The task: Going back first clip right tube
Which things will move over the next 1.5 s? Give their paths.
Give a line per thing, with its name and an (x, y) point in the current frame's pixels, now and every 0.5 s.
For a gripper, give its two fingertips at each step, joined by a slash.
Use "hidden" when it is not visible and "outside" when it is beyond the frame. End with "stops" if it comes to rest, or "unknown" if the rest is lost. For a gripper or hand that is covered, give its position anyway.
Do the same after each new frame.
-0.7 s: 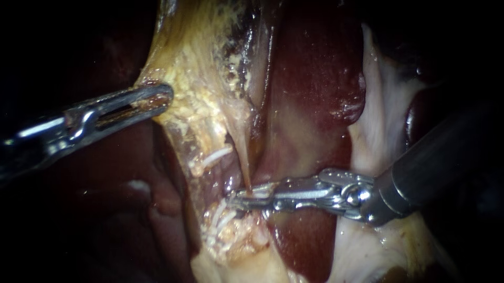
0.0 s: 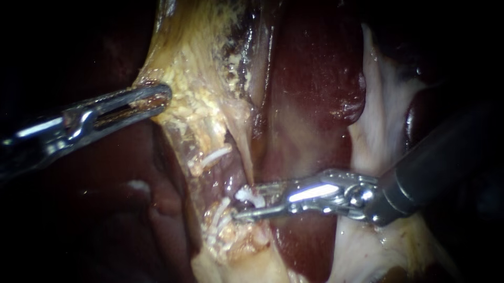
right gripper: (243, 189)/(234, 215) (267, 177)/(261, 217) (288, 158)/(288, 206) (298, 140)/(300, 193)

